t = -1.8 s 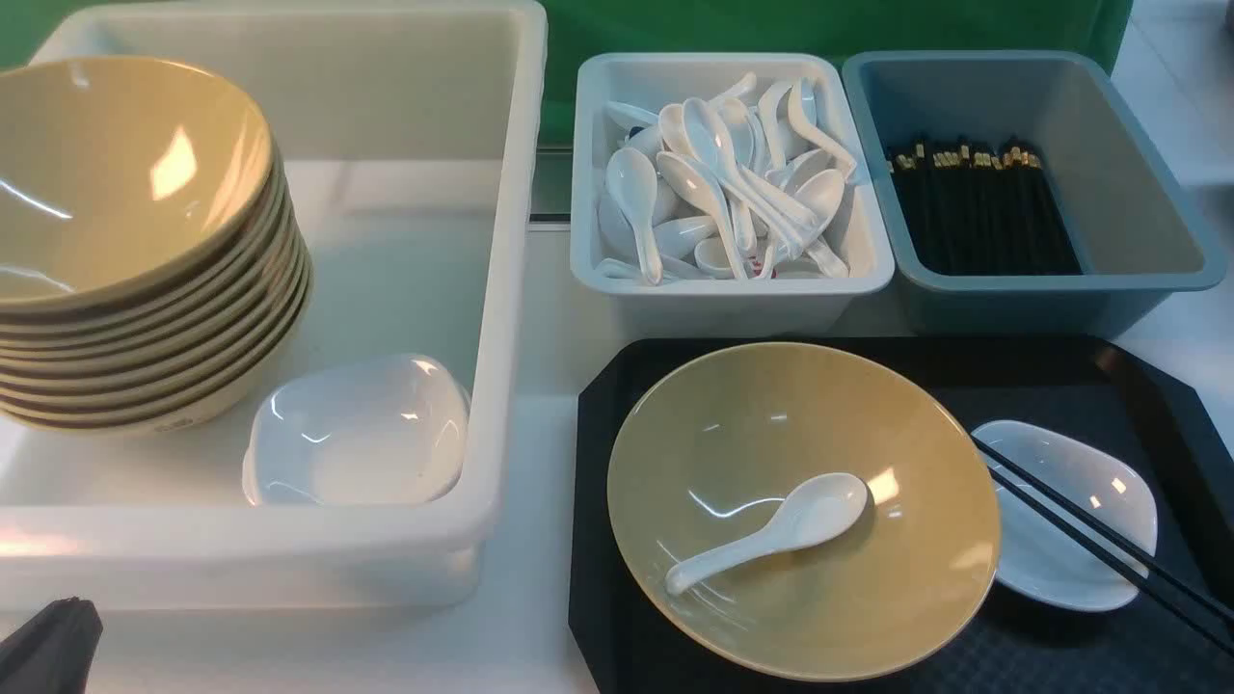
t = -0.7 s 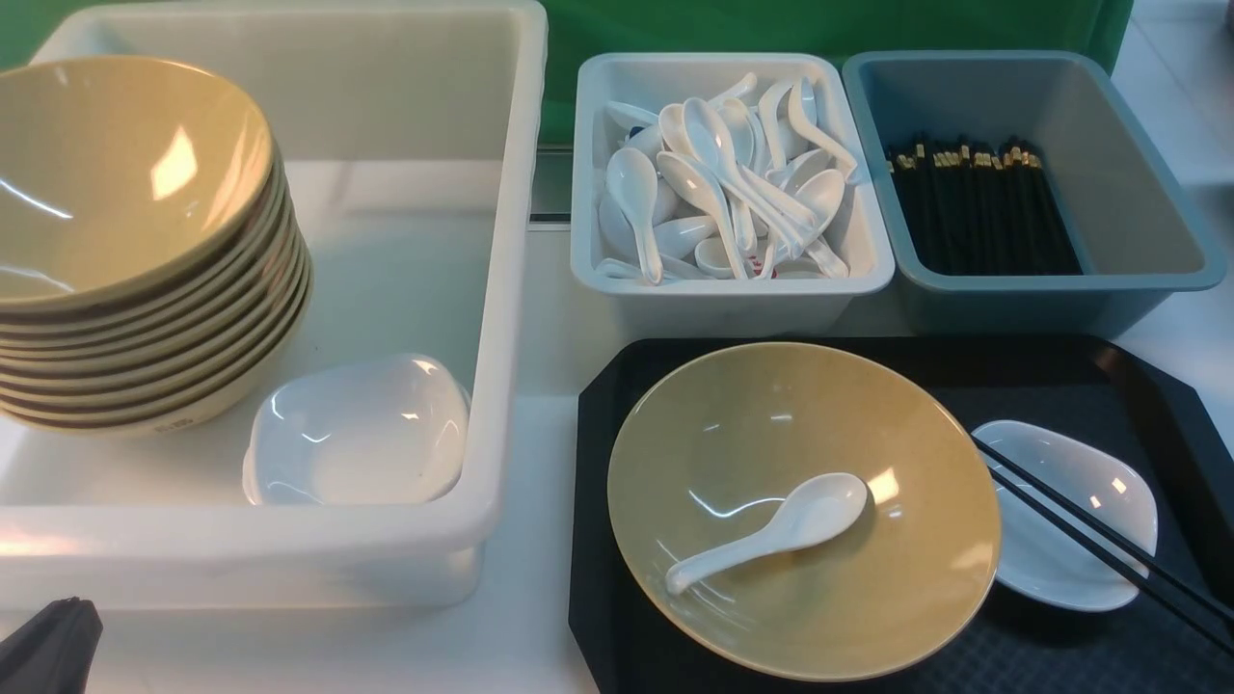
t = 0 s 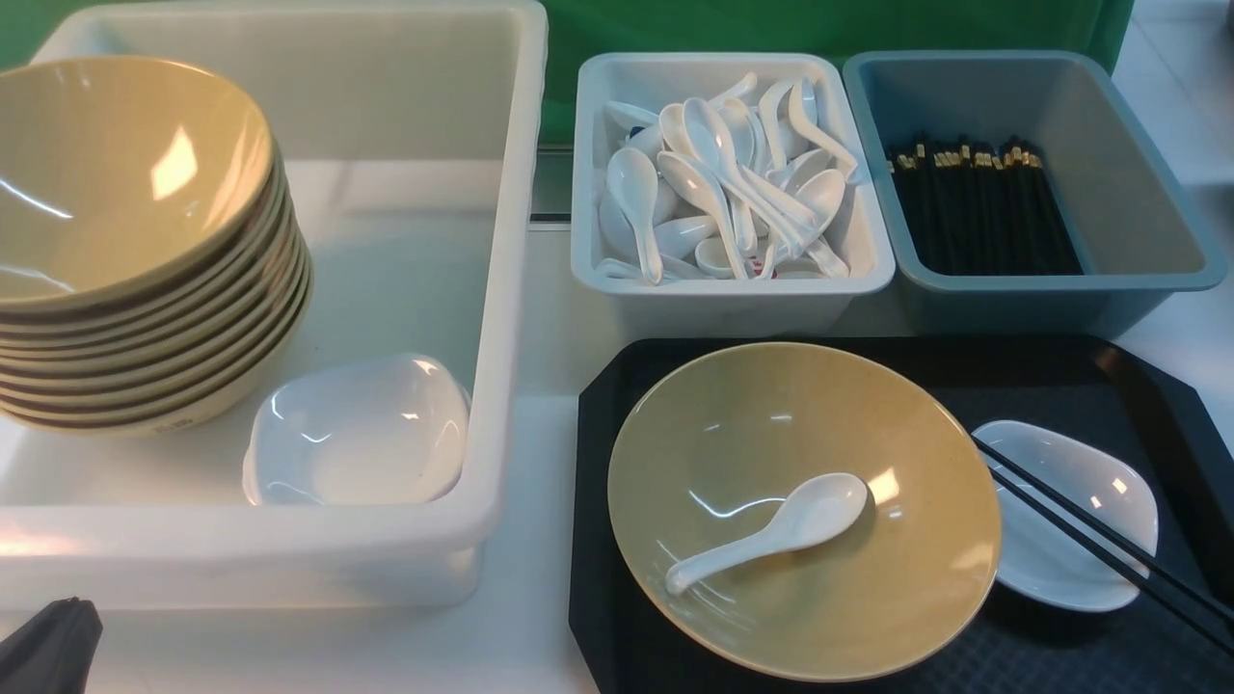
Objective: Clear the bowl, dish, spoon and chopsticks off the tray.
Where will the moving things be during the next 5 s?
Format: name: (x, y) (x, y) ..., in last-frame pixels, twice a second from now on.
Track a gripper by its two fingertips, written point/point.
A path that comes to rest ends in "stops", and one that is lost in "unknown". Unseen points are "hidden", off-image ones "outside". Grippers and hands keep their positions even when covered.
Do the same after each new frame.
black chopsticks: (1113, 544) (1113, 544) (1113, 544) (1113, 544) (1113, 544) (1113, 544) (1113, 544) (1109, 530) (1081, 467) (1016, 329) (952, 191)
robot's left gripper: (84, 624)/(85, 624) (46, 618)/(46, 618) (50, 542)/(50, 541) (57, 527)/(57, 527) (72, 469)/(73, 469) (437, 599)/(437, 600) (573, 689)/(573, 690) (588, 669)/(589, 670) (590, 668)/(590, 668) (739, 436)/(740, 437) (663, 522)/(663, 522)
robot's right gripper: outside outside outside outside outside (1186, 499)/(1201, 488) (1088, 543)/(1134, 493) (1071, 556)/(1090, 530) (1135, 438)/(1150, 425) (985, 22)/(1005, 18) (974, 97)/(1039, 98)

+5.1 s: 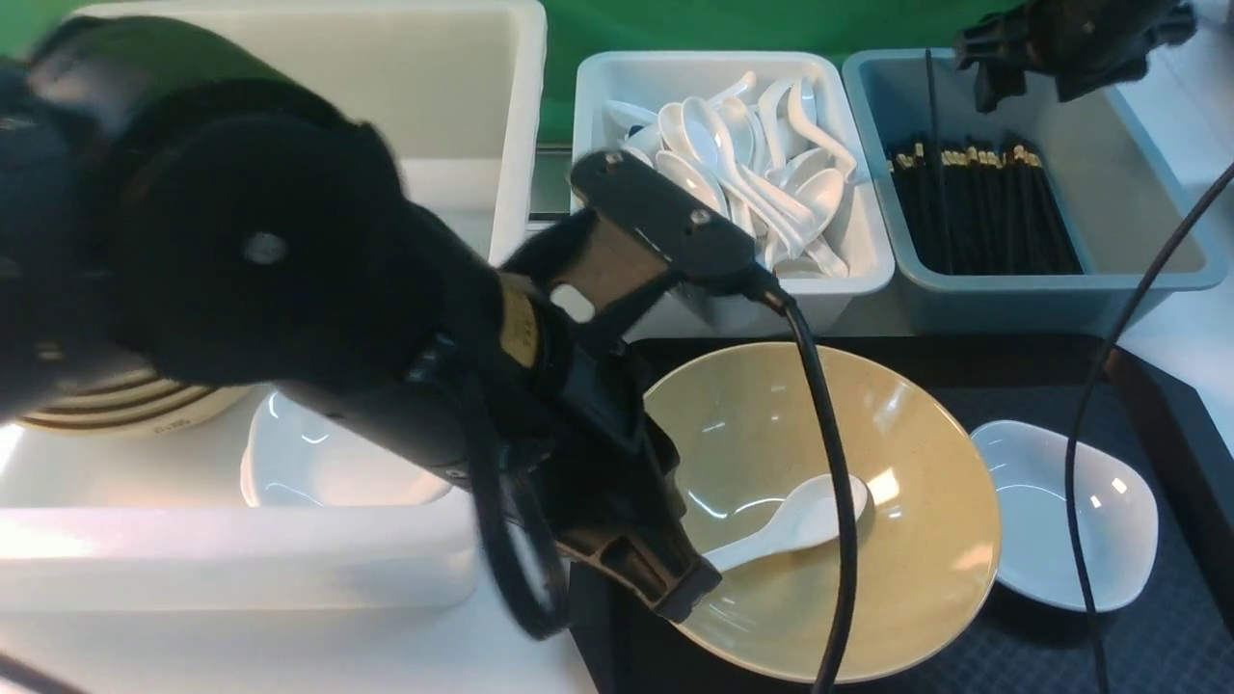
black chopsticks: (939, 164) (947, 206) stops
white soup spoon: (781, 528) (781, 528) (781, 528) (781, 528) (777, 530) (812, 104) (748, 150) stops
large tan bowl: (804, 511) (804, 511) (804, 511) (804, 511) (804, 511) (804, 511) (804, 511) (804, 511) (816, 518) (798, 485) (604, 337)
robot's left gripper: (659, 514)/(659, 515) (528, 559)/(529, 560) (564, 583)/(565, 584) (712, 500)/(754, 560) (725, 544)/(746, 575) (748, 155)/(760, 162) (683, 122)/(732, 137) (627, 215)/(702, 260) (619, 400)/(686, 442) (711, 434)/(717, 437) (425, 131)/(428, 132)
robot's right gripper: (981, 98)/(1056, 90) (880, 100)/(958, 46) (1062, 341)/(1157, 275) outside outside outside outside outside outside outside (964, 326)/(968, 319)

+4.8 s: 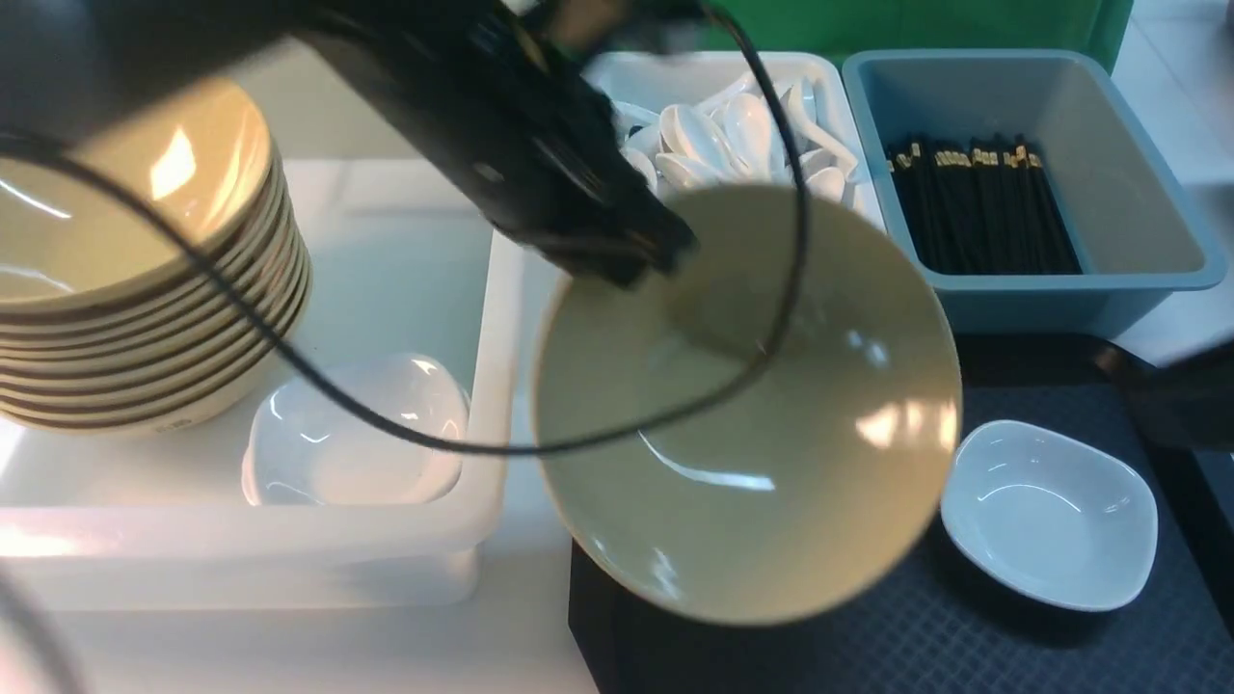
large tan bowl: (748, 403) (318, 204) (92, 130) (96, 166) stops
small white dish: (1051, 515) (1051, 515) (1051, 515) (1051, 515) (1051, 515) (1051, 515) (1057, 519) (831, 469) (487, 392) (327, 386) (310, 425)
robot's left gripper: (620, 256)/(623, 257) outside outside outside (312, 82)/(420, 95) (855, 412)/(939, 465) (929, 487)/(1003, 519) (927, 458)/(930, 459) (367, 223)/(370, 224) (251, 372)/(256, 372) (200, 411)/(293, 421)
robot's right gripper: (1143, 410)/(1147, 403) (619, 319)/(622, 310) (657, 319)/(659, 310) (708, 276)/(710, 267) (929, 164)/(935, 155) outside outside outside (946, 392)/(951, 384) (530, 446)/(534, 436) (589, 492)/(592, 480)

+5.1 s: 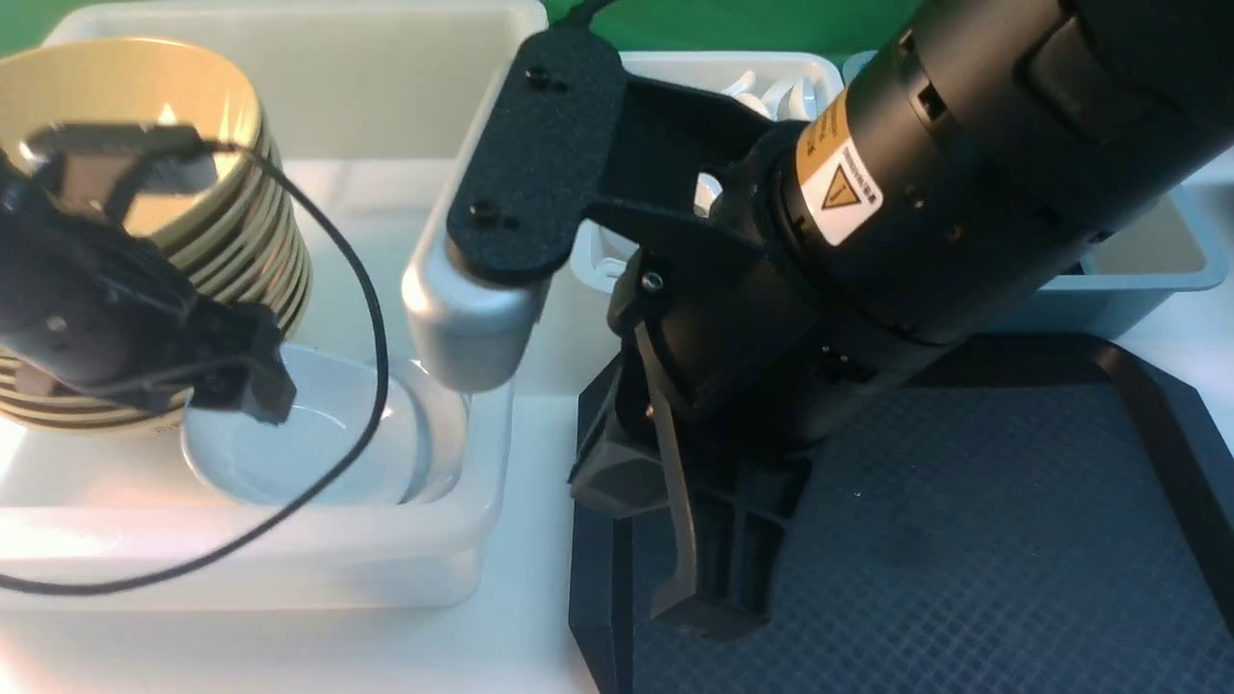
small white dish: (303, 428) (341, 433) (357, 436) stops
robot's left gripper: (181, 389)/(283, 398) (214, 393)/(265, 406) (75, 522)/(75, 522) (22, 531)/(23, 531) (23, 533)/(24, 533) (24, 533)/(25, 533) (24, 533)/(25, 533) (25, 533)/(25, 534) (25, 533)/(25, 534) (65, 545)/(66, 545) (44, 582)/(45, 582)
robot's right gripper: (599, 497)/(602, 486) (650, 474)/(653, 463) (881, 460)/(888, 446) (980, 393)/(989, 372) (968, 427)/(979, 403) (1088, 441)/(1093, 435) outside outside stops

